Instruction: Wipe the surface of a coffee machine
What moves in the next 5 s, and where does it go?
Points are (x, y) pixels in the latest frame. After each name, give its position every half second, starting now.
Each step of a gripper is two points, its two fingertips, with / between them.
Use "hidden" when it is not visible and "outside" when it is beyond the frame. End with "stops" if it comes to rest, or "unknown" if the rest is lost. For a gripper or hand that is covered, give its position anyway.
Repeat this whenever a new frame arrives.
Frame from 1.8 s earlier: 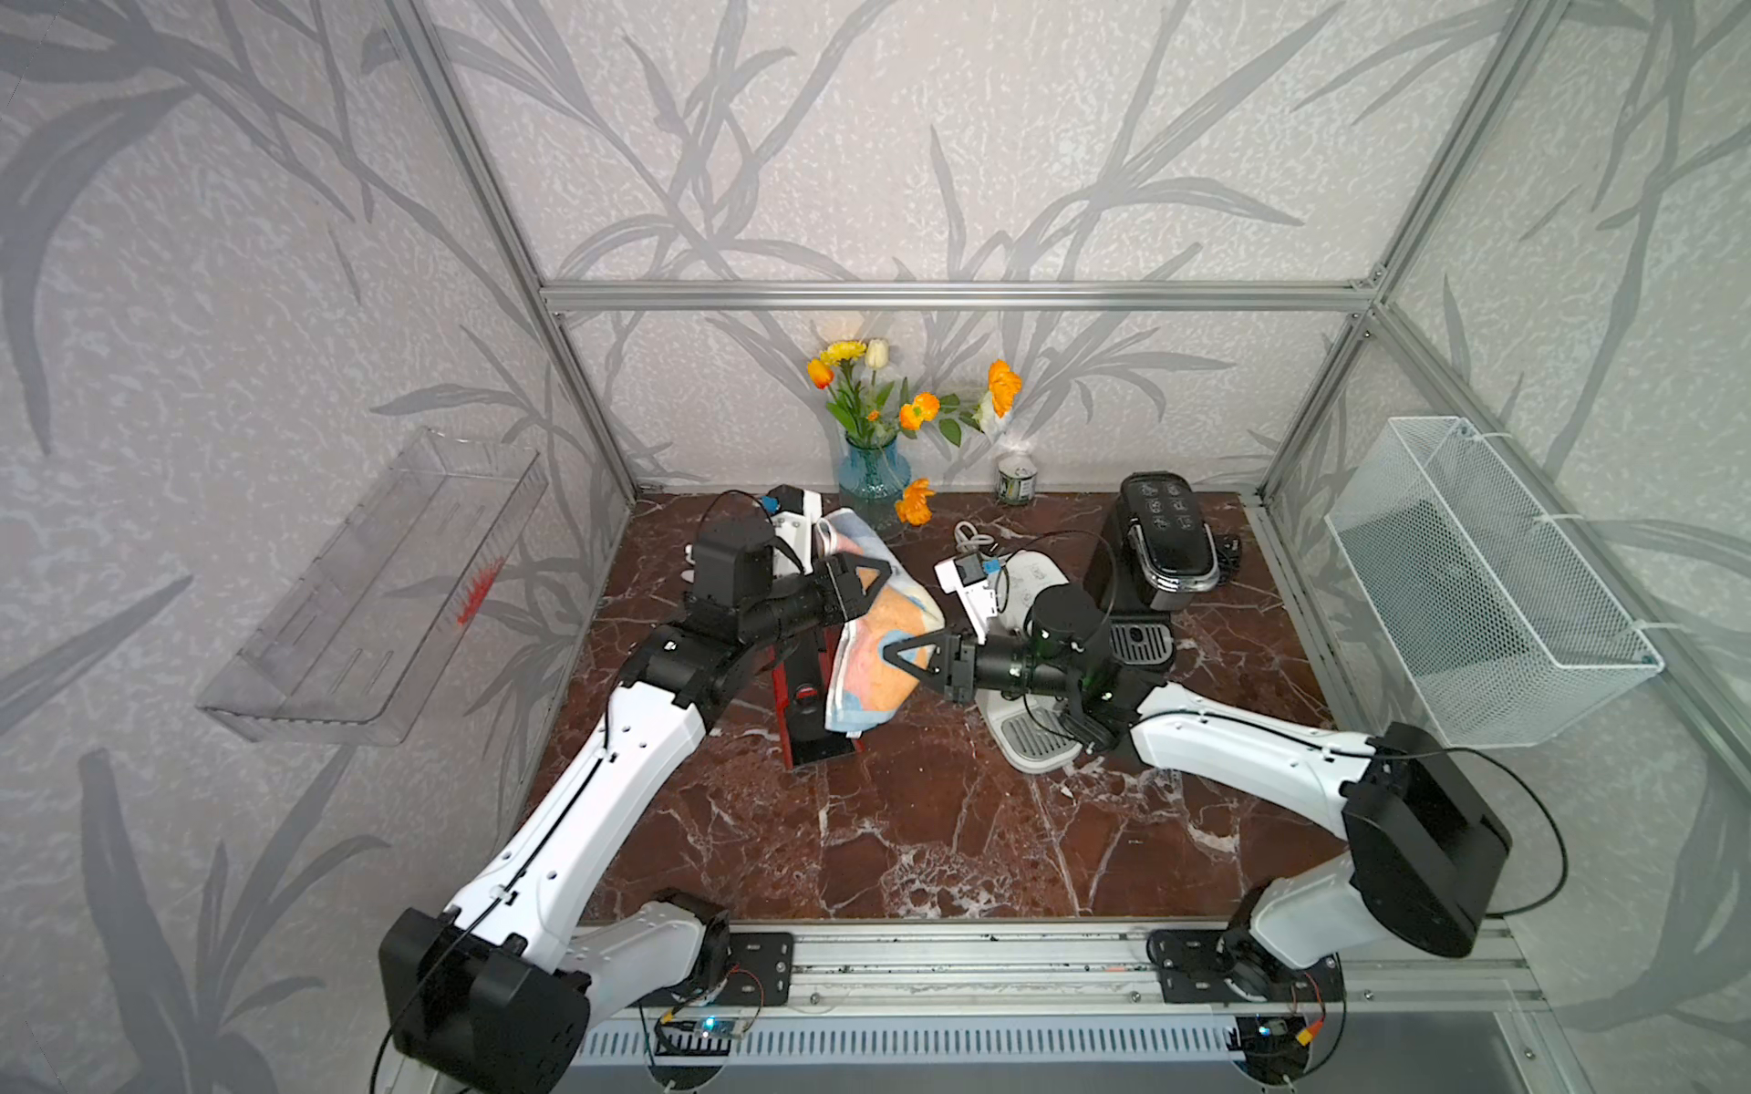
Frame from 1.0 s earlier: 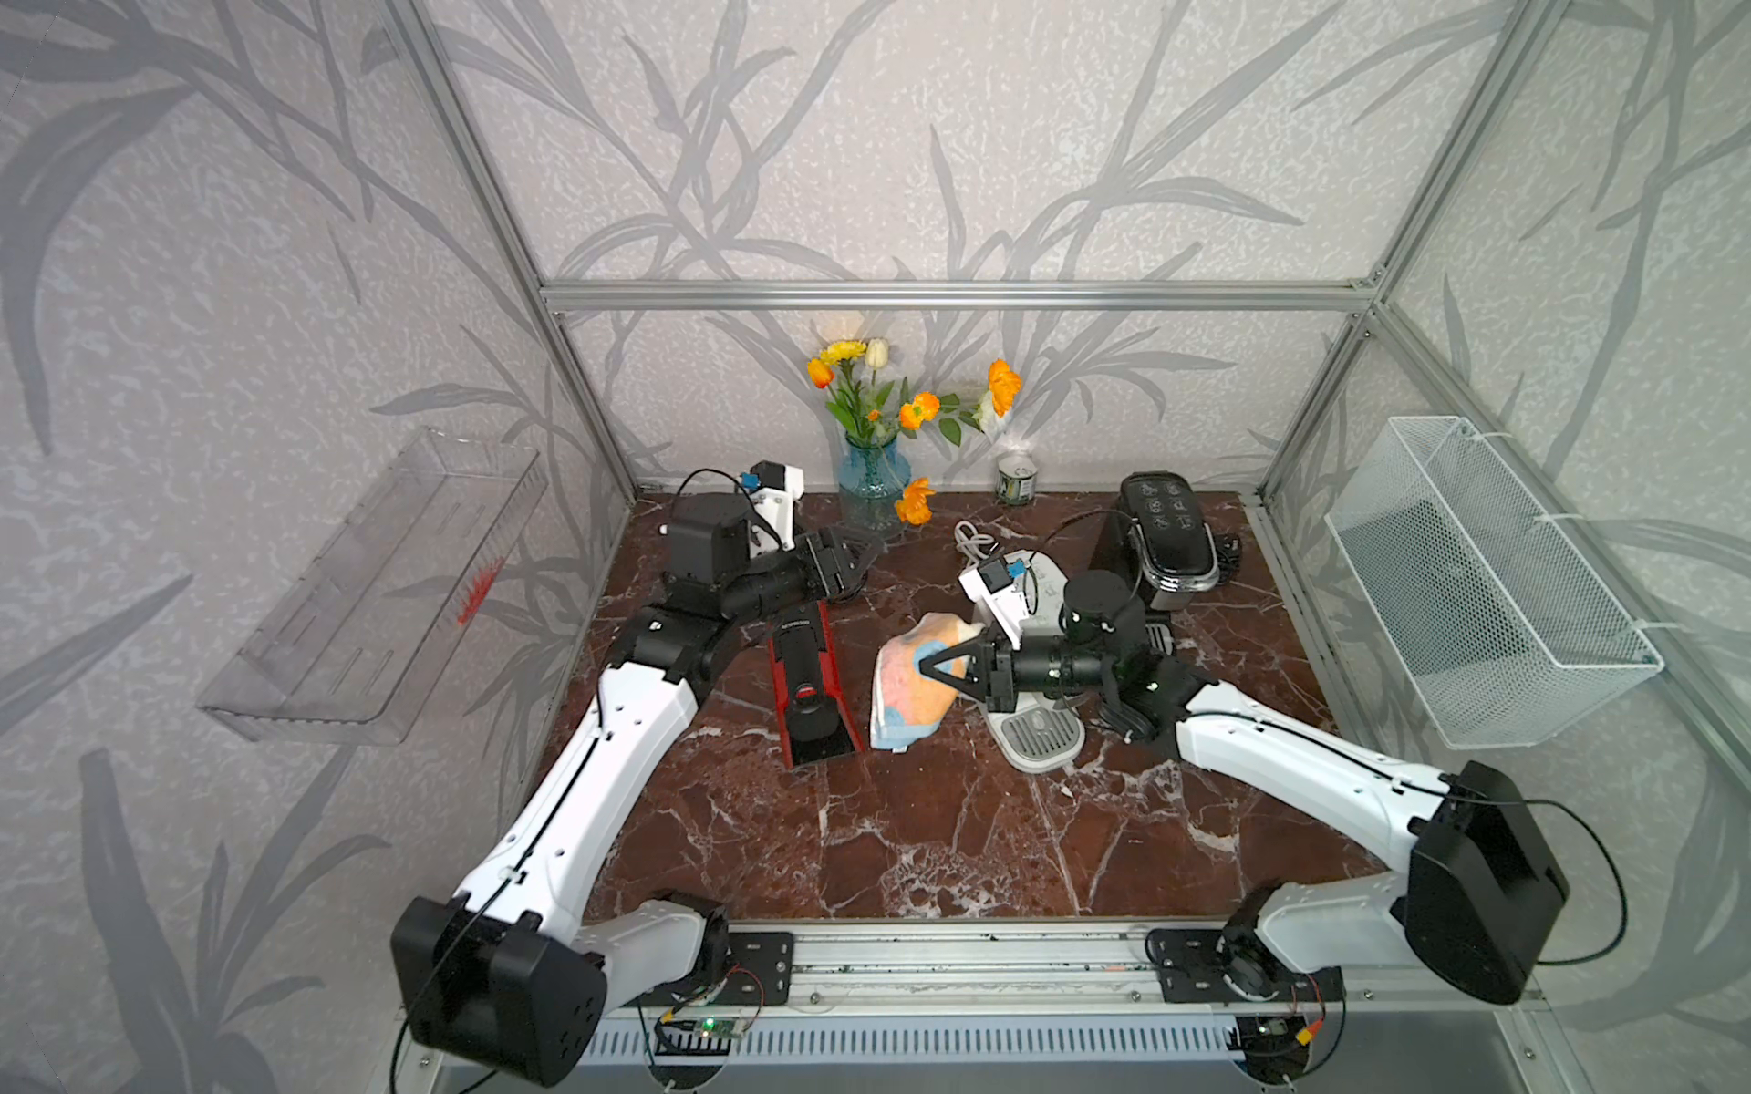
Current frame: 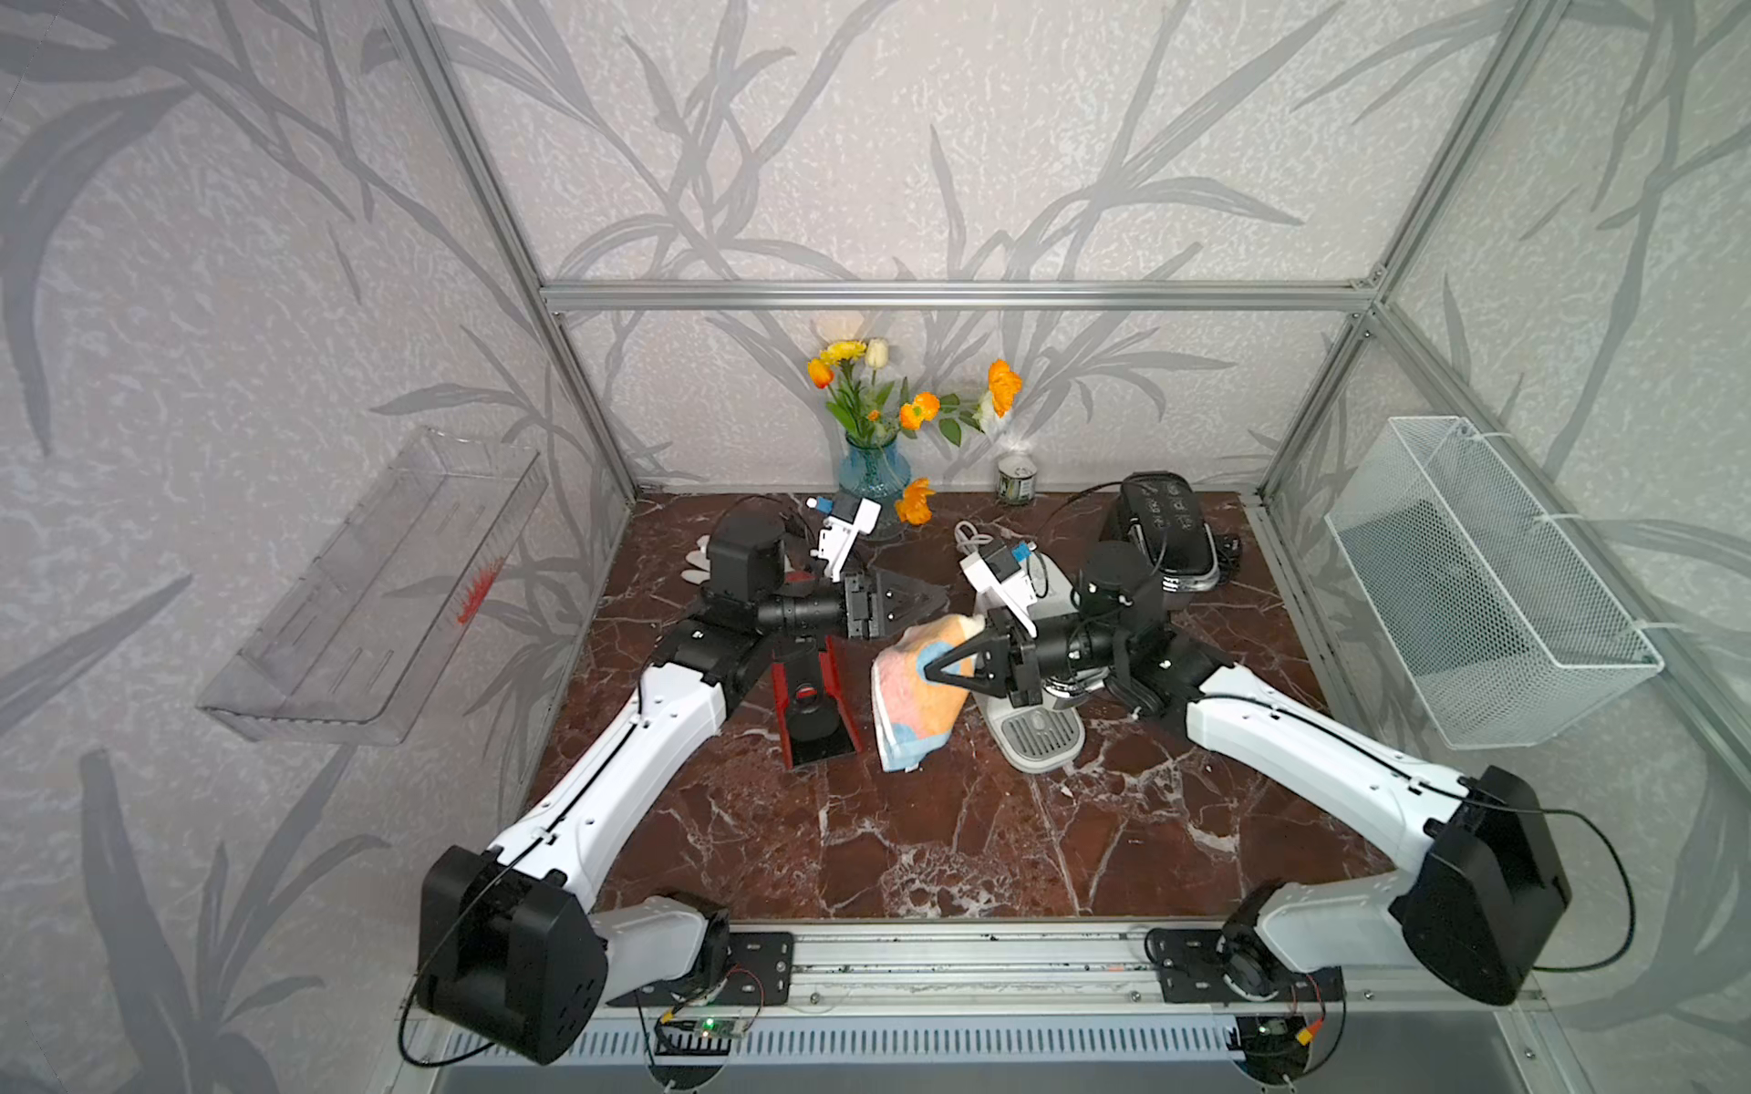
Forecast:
pastel multicoloured cloth: (922, 686) (930, 675) (938, 664) (949, 640) (942, 621) (921, 605) (923, 595) (926, 578) (922, 570) (920, 565) (907, 589)
left gripper: (947, 593)/(947, 604) (951, 604)/(951, 614) (956, 614)/(956, 623) (965, 629)/(965, 637) (954, 622)/(954, 630) (927, 607)/(927, 615) (928, 598)/(928, 607) (929, 583)/(930, 592) (924, 575)/(927, 587) (919, 582)/(925, 596) (908, 594)/(916, 608)
right gripper: (922, 667)/(922, 676) (929, 651)/(929, 660) (936, 635)/(936, 644) (939, 609)/(939, 618) (949, 589)/(949, 599) (963, 577)/(963, 590) (968, 569)/(968, 582) (948, 569)/(948, 580) (919, 568)/(919, 577) (909, 558)/(909, 566) (908, 584)/(908, 592)

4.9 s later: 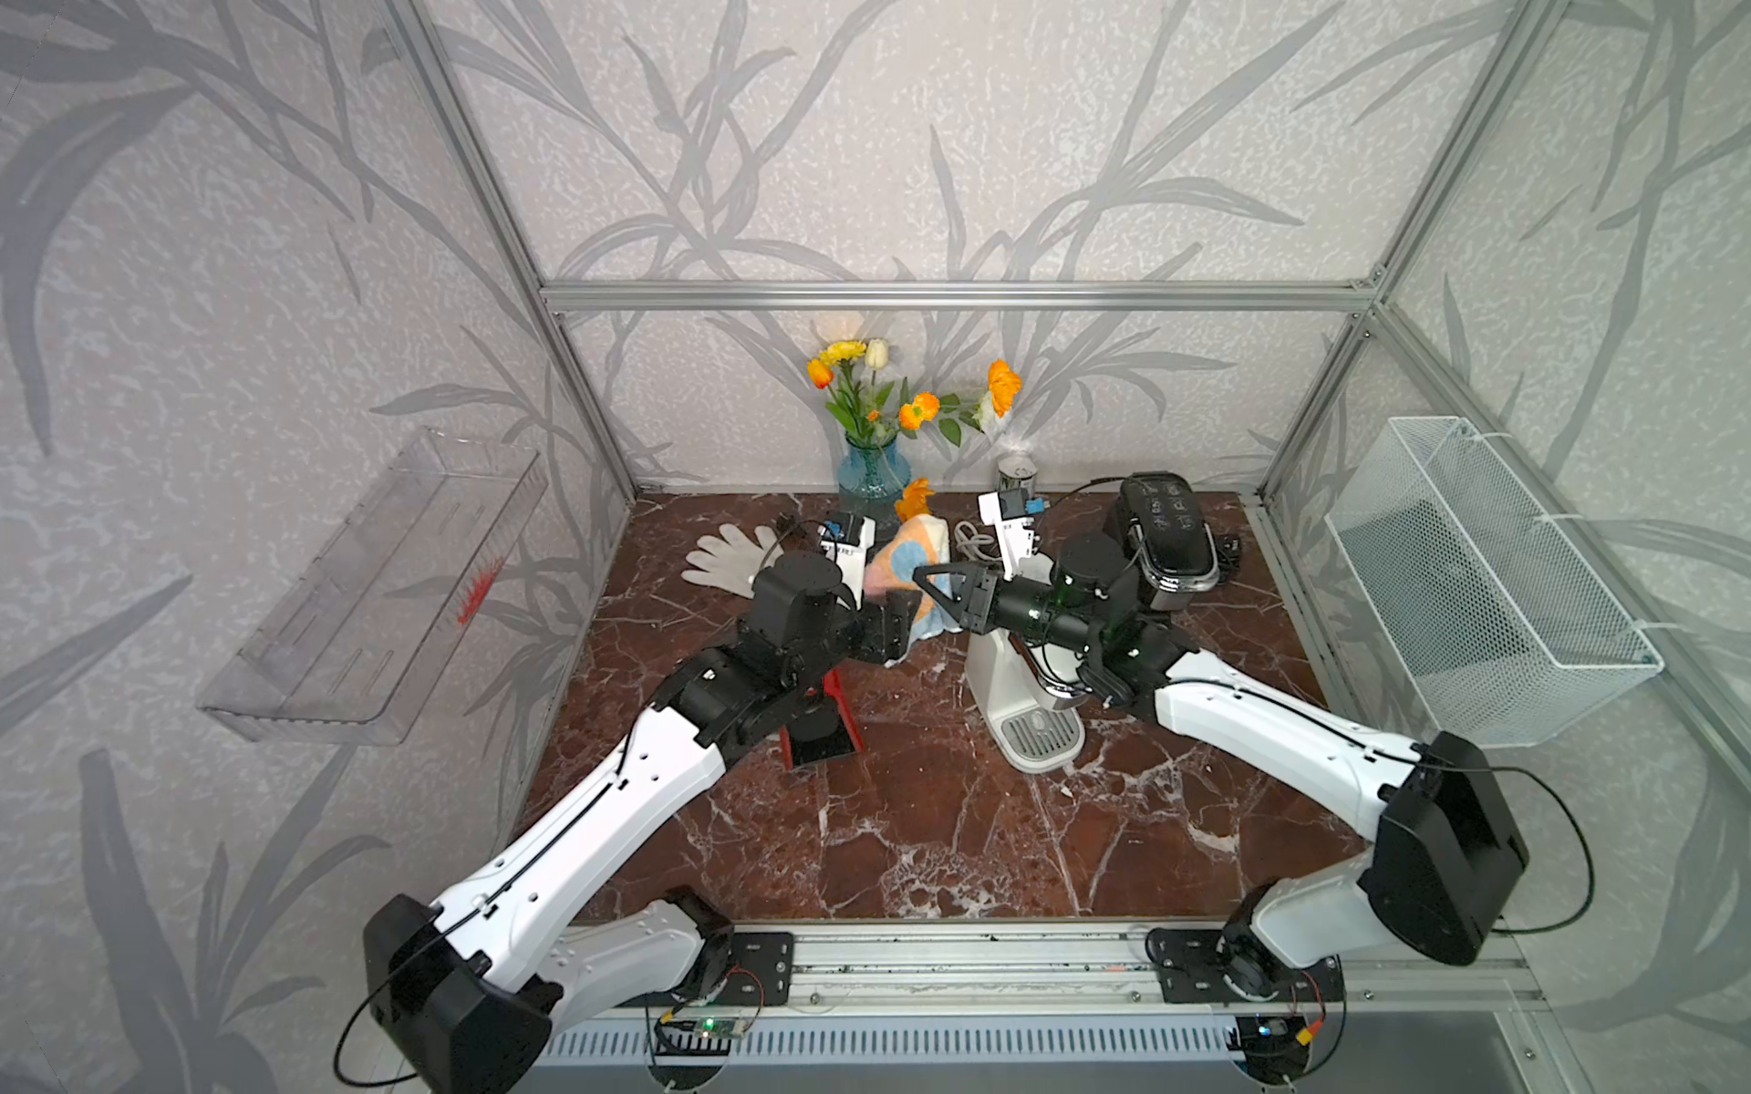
pastel multicoloured cloth: (911, 572) (882, 699) (847, 760) (809, 789) (801, 777) (791, 774) (802, 768) stops
left gripper: (919, 591)/(928, 604) (833, 611)/(843, 631) (801, 624)/(812, 645) stops
right gripper: (911, 569)/(911, 577) (888, 682)/(888, 690) (857, 737)/(857, 746) (820, 762)/(820, 773) (815, 741)/(812, 752) (805, 738)/(802, 749) (813, 733)/(810, 744) stops

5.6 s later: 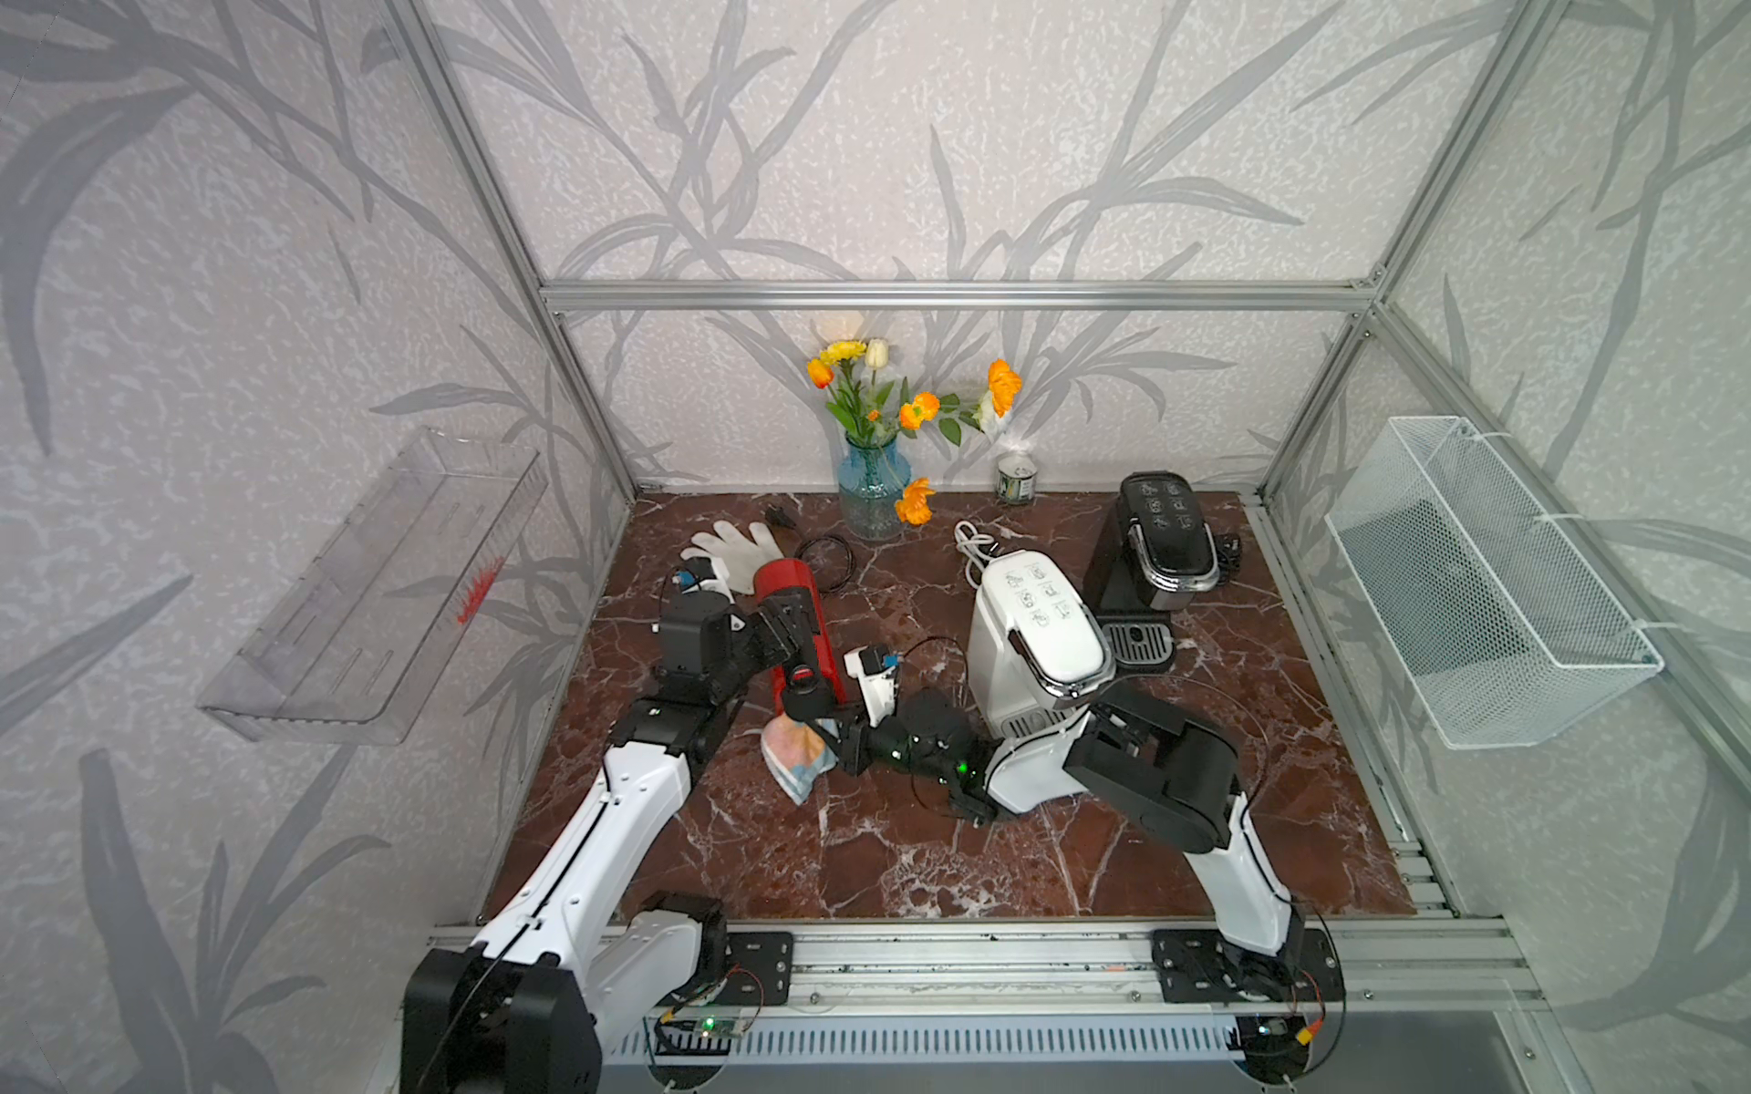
pastel multicoloured cloth: (796, 755) (810, 757) (813, 754) (813, 749) (827, 747) (826, 744) (803, 744) (836, 735) (868, 709) (857, 693) (837, 708)
right gripper: (810, 719)/(807, 730) (822, 723)/(819, 734) (825, 720)/(822, 731) (827, 715)/(824, 726) (839, 718)/(836, 729) (839, 713)/(836, 724) (812, 709)/(809, 720) (850, 710)/(848, 721) (890, 691)/(887, 702) (869, 670)/(867, 681) (847, 681)/(844, 692)

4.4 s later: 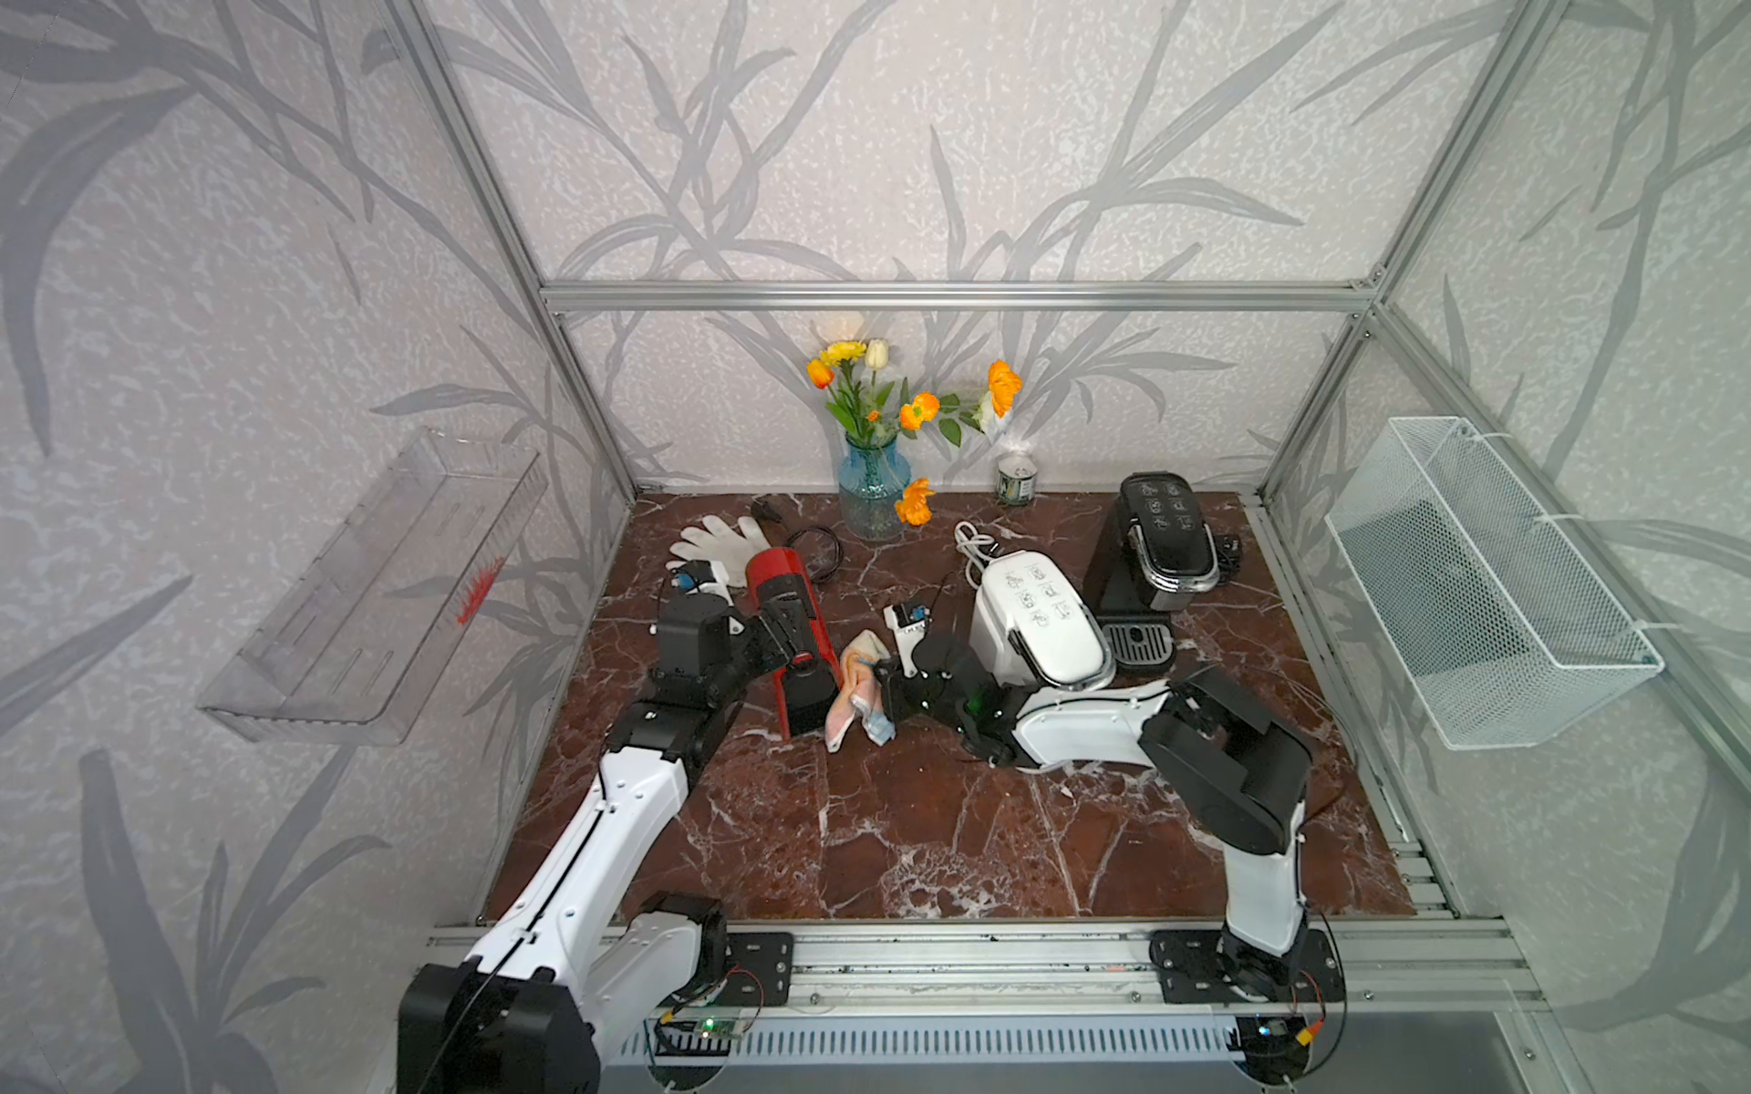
pastel multicoloured cloth: (862, 689) (842, 704) (827, 709) (925, 597) (1035, 604) (1026, 572) (1016, 540) (1020, 528) (1051, 544) (1053, 599) (1029, 651)
white coffee machine: (1034, 656) (1034, 656) (1034, 656) (1034, 656) (1035, 656) (1038, 656) (1041, 656) (1042, 656) (1045, 651) (993, 629) (968, 613)
left gripper: (793, 621)/(804, 640) (781, 631)/(792, 651) (770, 638)/(781, 658) (809, 620)/(818, 643) (922, 631)/(922, 660) (951, 653)/(951, 680) (979, 675)/(979, 700) (993, 684)/(993, 708) (1020, 692)/(1020, 717) (971, 656)/(974, 681) (949, 640)/(952, 665)
right gripper: (875, 667)/(873, 678) (853, 678)/(850, 689) (845, 684)/(842, 694) (961, 589)/(955, 597) (1070, 596)/(1065, 605) (1056, 569)/(1052, 578) (1042, 542)/(1039, 552) (1048, 533)/(1045, 544) (1072, 552)/(1070, 563) (1051, 610)/(1048, 621) (1023, 629)/(1023, 640)

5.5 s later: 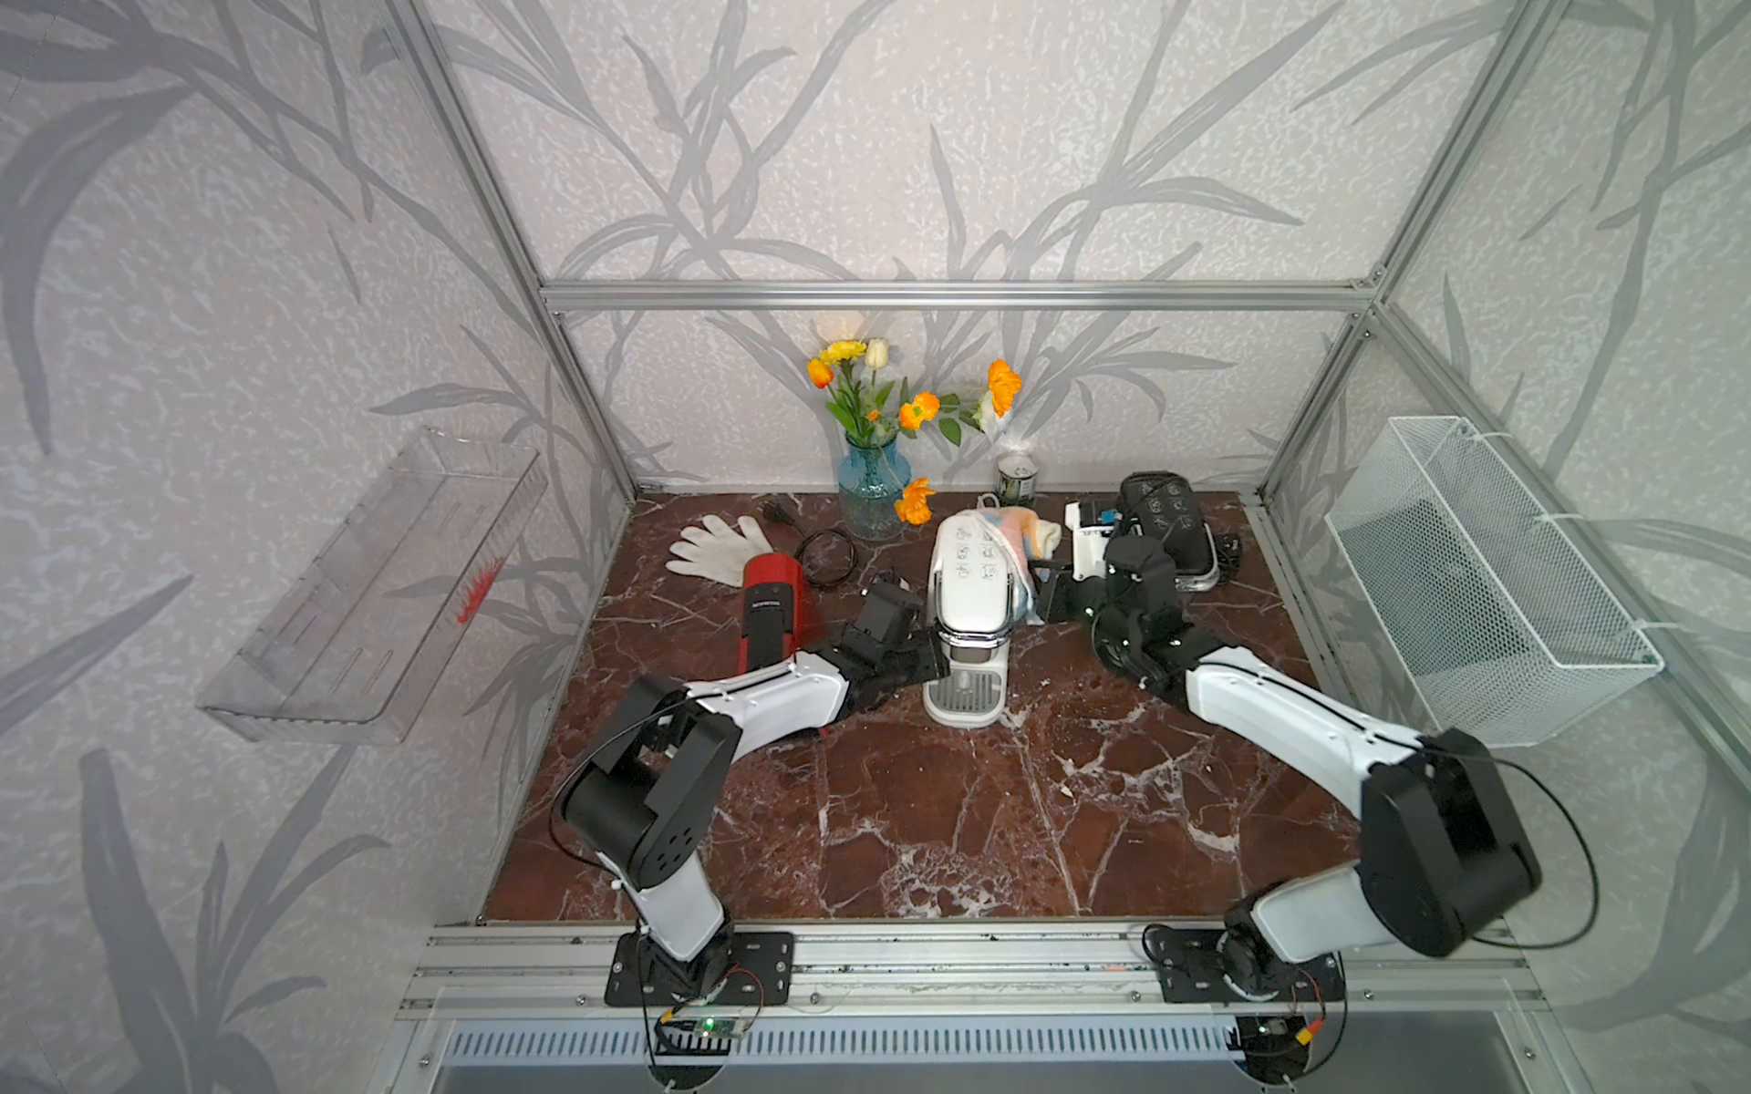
pastel multicoloured cloth: (1018, 558) (1015, 648) (1023, 607) (1029, 580) (1011, 657) (1002, 686) (977, 697) (965, 698) (1001, 663) (1029, 597) (1019, 632)
right gripper: (1029, 563)/(1026, 574) (1007, 640)/(1007, 651) (1021, 611)/(1019, 622) (1029, 593)/(1026, 604) (1001, 648)/(1001, 659) (987, 672)/(987, 683) (967, 680)/(967, 691) (959, 682)/(959, 693) (991, 658)/(991, 669) (1023, 611)/(1020, 622) (1011, 641)/(1011, 651)

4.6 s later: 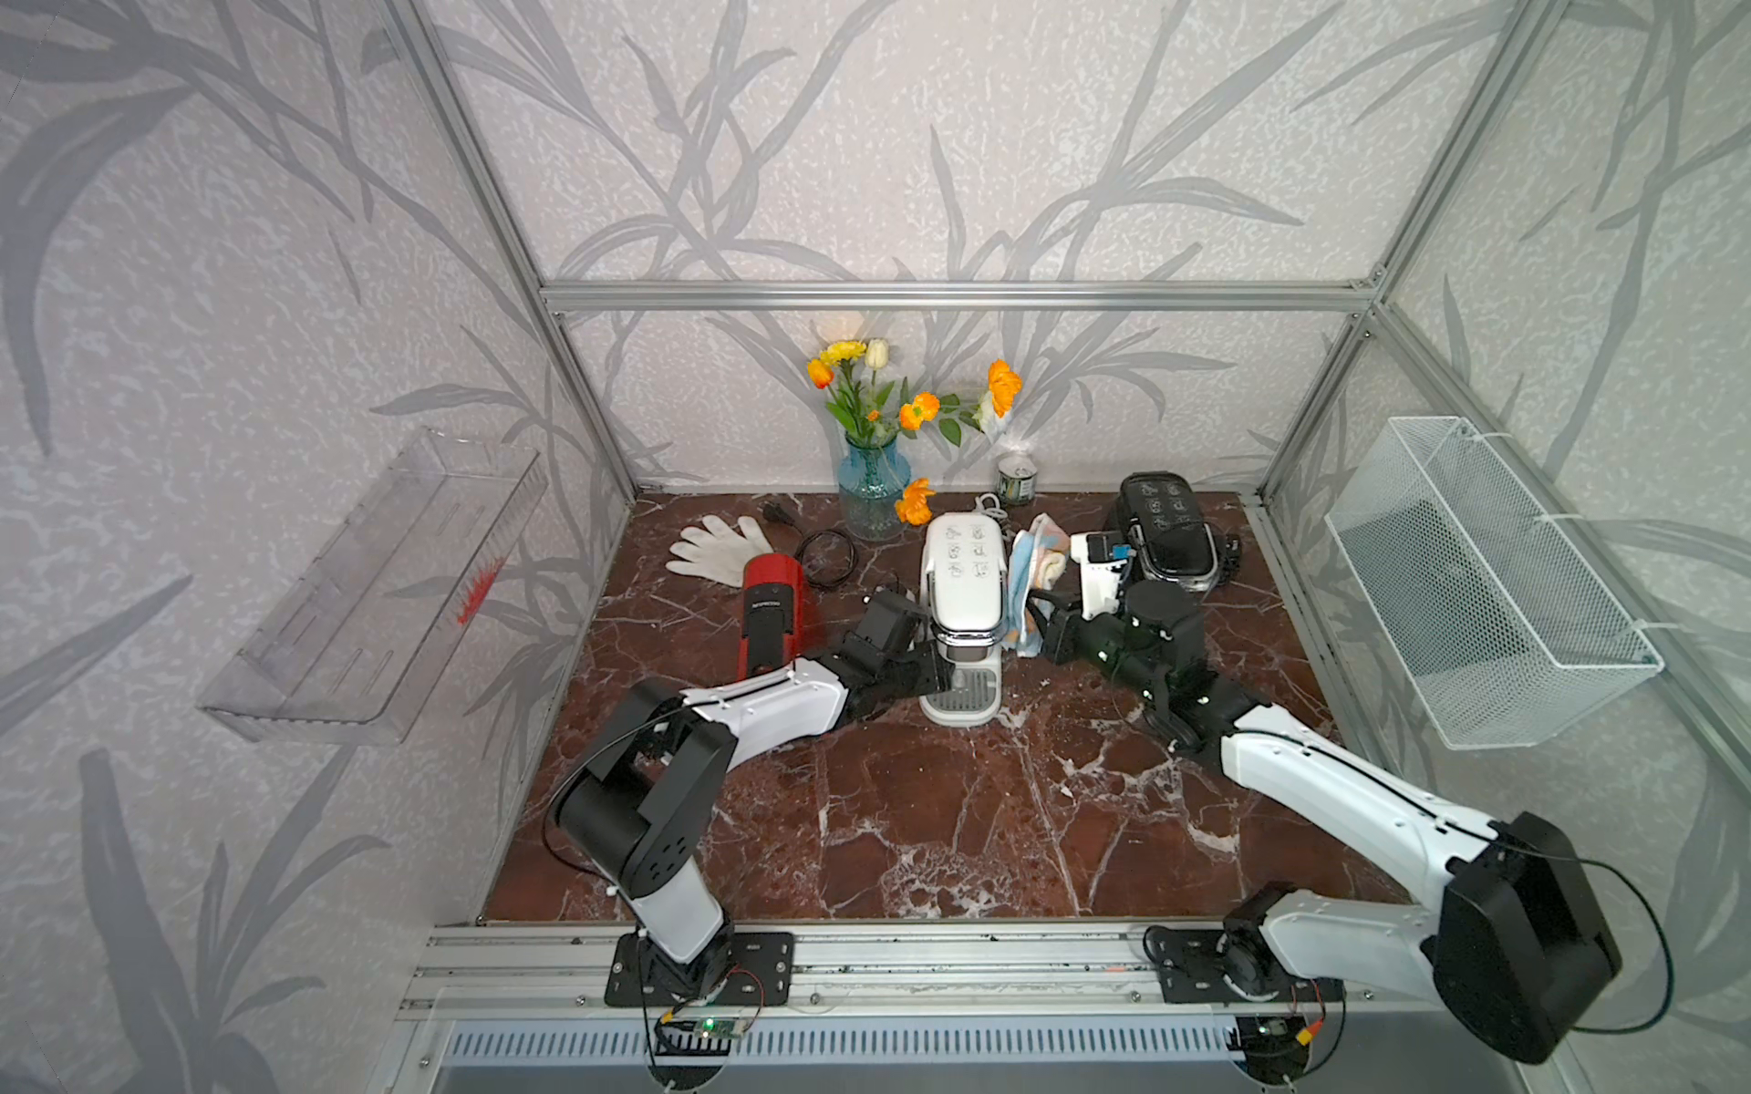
pastel multicoloured cloth: (1034, 580) (1015, 645) (996, 692) (966, 703) (952, 708) (991, 691) (989, 690) (970, 697) (996, 690) (1014, 643) (1006, 565)
right gripper: (1029, 599)/(1026, 610) (1007, 651)/(1007, 662) (988, 676)/(988, 686) (968, 681)/(968, 692) (938, 692)/(938, 703) (992, 690)/(990, 701) (991, 683)/(990, 694) (966, 681)/(966, 692) (993, 679)/(990, 690) (1028, 652)/(1025, 663) (1018, 589)/(1015, 600)

